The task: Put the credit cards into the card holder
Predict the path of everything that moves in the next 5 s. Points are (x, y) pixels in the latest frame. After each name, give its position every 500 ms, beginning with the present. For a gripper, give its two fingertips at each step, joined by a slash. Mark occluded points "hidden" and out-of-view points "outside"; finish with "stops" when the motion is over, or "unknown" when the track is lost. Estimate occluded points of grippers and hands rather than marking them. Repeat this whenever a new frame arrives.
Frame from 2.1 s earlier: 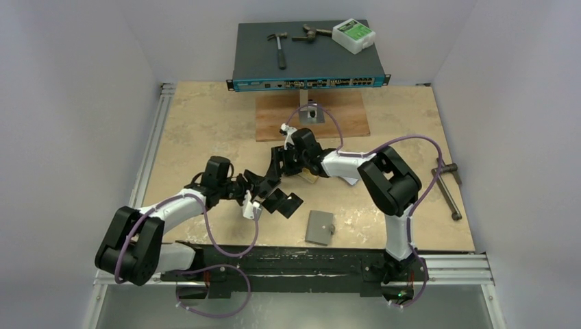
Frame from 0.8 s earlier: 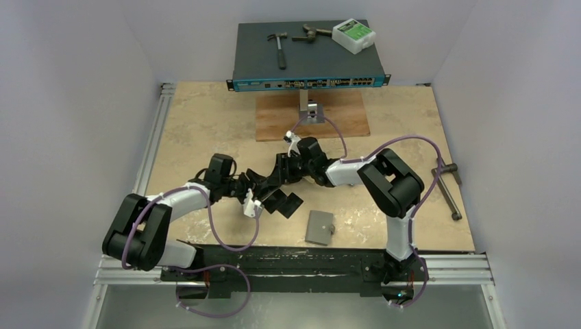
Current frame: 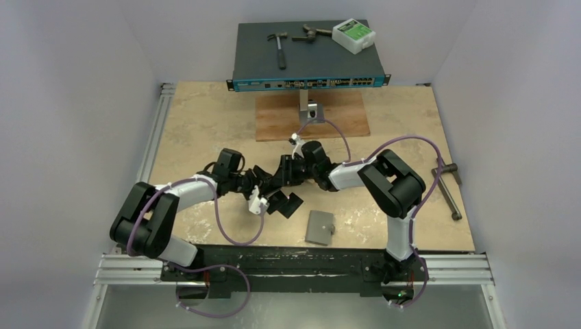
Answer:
robot's left gripper: (272, 177)/(266, 188) (259, 166)/(257, 179) (251, 173)/(249, 187) (251, 175)/(249, 190) (263, 178)/(259, 192) (266, 182)/(261, 195) (269, 180)/(264, 193) (272, 179)/(267, 192) (275, 179)/(269, 191) (276, 178)/(270, 191) (280, 176)/(274, 188)
robot's right gripper: (270, 183)/(277, 182) (266, 181)/(277, 180) (270, 178)/(282, 176) (275, 181)/(286, 179) (280, 183)/(293, 182) (279, 183)/(290, 184) (277, 187)/(286, 187) (279, 187)/(288, 187) (281, 186)/(289, 186) (283, 189)/(289, 190) (280, 196)/(283, 197)

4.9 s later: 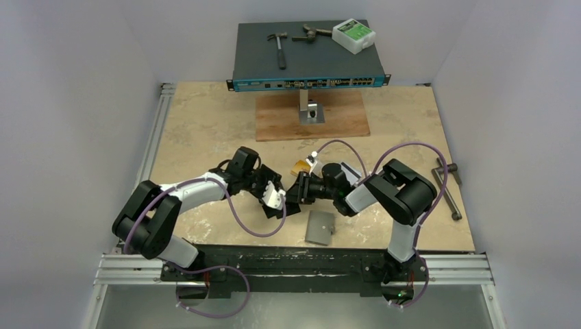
robot's left gripper: (278, 176)/(272, 188) (280, 175)/(275, 188) (277, 167)/(274, 181) (254, 169)/(256, 183) (251, 178)/(259, 185) (253, 182)/(262, 186) (253, 185)/(262, 188) (256, 187)/(259, 188) (254, 189)/(258, 189) (253, 188)/(254, 188) (252, 184)/(252, 184)
robot's right gripper: (280, 197)/(285, 198) (280, 196)/(284, 197) (286, 186)/(293, 188) (284, 182)/(290, 183) (279, 192)/(282, 192) (277, 191)/(279, 190) (275, 192)/(276, 192) (271, 192)/(273, 192) (267, 191)/(268, 191) (266, 191)/(267, 191) (267, 188)/(275, 187)

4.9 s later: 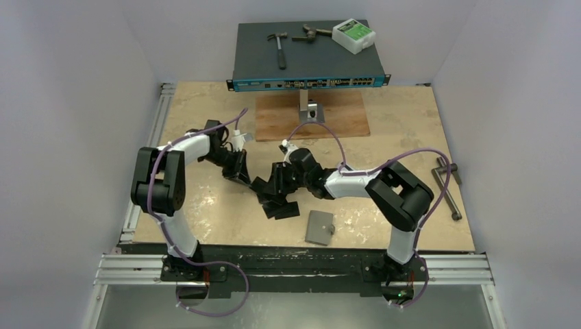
black credit card: (261, 185) (263, 181) (263, 179) (264, 180) (266, 179) (266, 173) (297, 178) (328, 213) (336, 223) (335, 228) (331, 228)
robot's left gripper: (251, 185)/(252, 185) (255, 179)/(255, 179) (255, 179)/(255, 179) (253, 180)/(254, 180) (246, 174)/(253, 181) (252, 172)/(254, 193) (267, 191)/(271, 215) (295, 208)/(291, 232) (306, 211)/(299, 233) (305, 207)/(304, 230) (292, 208)/(301, 227)
robot's right gripper: (265, 189)/(272, 188) (277, 174)/(286, 173) (270, 178)/(273, 174) (265, 186)/(265, 184) (268, 182)/(268, 181) (267, 171)/(267, 171) (296, 174)/(297, 174) (327, 211)/(328, 211) (336, 221)/(336, 222) (337, 228)/(338, 228) (330, 226)/(331, 226)

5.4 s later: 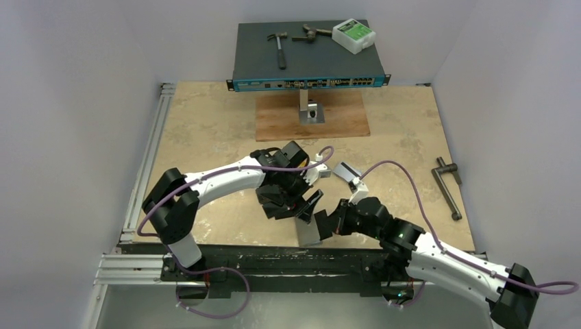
black credit card: (323, 224) (313, 226) (304, 233) (297, 235) (298, 238) (299, 239) (303, 236) (312, 229) (321, 221) (325, 218) (329, 218)
grey card holder: (308, 231) (299, 233) (291, 236) (281, 238) (278, 241) (279, 243) (286, 242) (298, 237) (309, 231) (312, 221) (310, 213)
robot's left gripper: (298, 205)/(310, 221) (286, 208)/(300, 219) (281, 212)/(294, 222) (278, 216)/(284, 224) (274, 226)/(277, 232) (277, 238)/(277, 247) (278, 242)/(277, 253) (275, 242)/(274, 243) (298, 230)/(297, 230) (310, 214)/(310, 214) (299, 211)/(298, 211)
robot's right gripper: (321, 223)/(322, 223) (311, 224)/(311, 224) (300, 231)/(301, 230) (294, 233)/(295, 233) (294, 236)/(294, 236) (290, 235)/(290, 235) (294, 238)/(295, 237) (296, 230)/(297, 230) (321, 214)/(321, 213) (322, 217)/(322, 217) (329, 217)/(330, 217)

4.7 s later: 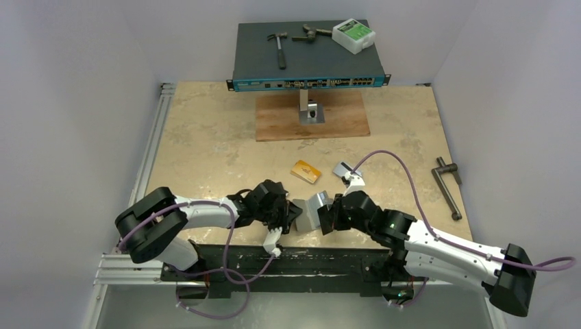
black credit card: (326, 219) (331, 216) (329, 215) (325, 214) (326, 214) (328, 214) (323, 216) (326, 217) (324, 216) (324, 216) (323, 206)
robot's right gripper: (324, 217)/(324, 217) (331, 214)/(332, 214) (328, 212)/(329, 212) (324, 211)/(324, 211) (324, 212)/(325, 212) (327, 211)/(327, 211) (321, 214)/(322, 214) (326, 214)/(327, 214) (324, 214)/(324, 214) (319, 214)/(320, 214) (323, 197)/(324, 197)

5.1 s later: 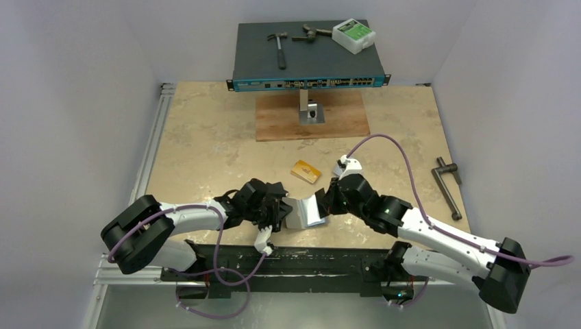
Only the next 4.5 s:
black credit card: (322, 203) (323, 212) (322, 214) (324, 214) (323, 216) (316, 217) (310, 217) (307, 219) stops
robot's left gripper: (292, 209)/(290, 210) (290, 211)/(288, 211) (290, 211)/(288, 211) (290, 211)/(288, 211) (290, 211)/(288, 211) (295, 208)/(284, 212) (294, 198)/(279, 207) (282, 151)/(285, 181) (270, 201)/(287, 216) (277, 205)/(294, 214)
robot's right gripper: (321, 200)/(322, 200) (323, 209)/(323, 209) (321, 212)/(321, 212) (323, 212)/(324, 212) (321, 214)/(322, 214) (314, 214)/(315, 214) (306, 215)/(307, 215) (303, 216)/(304, 216) stops

